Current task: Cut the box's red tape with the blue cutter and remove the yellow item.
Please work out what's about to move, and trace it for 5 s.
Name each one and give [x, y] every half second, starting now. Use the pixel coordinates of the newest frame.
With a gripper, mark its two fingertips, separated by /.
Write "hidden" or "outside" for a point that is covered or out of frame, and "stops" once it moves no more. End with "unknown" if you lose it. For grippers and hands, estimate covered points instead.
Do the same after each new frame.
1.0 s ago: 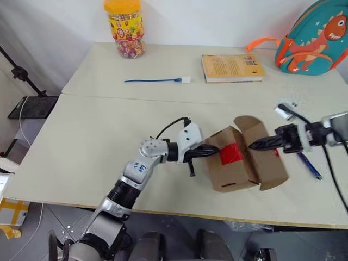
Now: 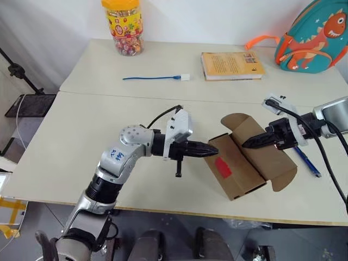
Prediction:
brown cardboard box with red tape: [249, 157] [249, 156] [245, 165] [243, 163] [243, 162] stops
yellow and white plush toy: hidden hidden [219, 171] [216, 168] [216, 168] [215, 167] [215, 167] [210, 153] [166, 125] [115, 147] [114, 151]
left gripper: [219, 152]/[218, 150] [237, 156]/[235, 154] [200, 171]/[199, 169] [202, 170]/[202, 161] [204, 170]/[204, 153] [206, 170]/[206, 146] [211, 167]/[212, 152] [210, 150]/[209, 143] [161, 123]/[158, 120] [110, 151]/[102, 145] [105, 163]/[93, 150]
right gripper: [242, 146]/[243, 145] [243, 144]/[244, 142] [255, 152]/[256, 151] [263, 170]/[267, 158] [279, 190]/[285, 166] [294, 210]/[304, 173] [282, 206]/[296, 173] [272, 197]/[287, 165] [262, 185]/[270, 151] [256, 179]/[262, 146] [266, 173]/[273, 144]

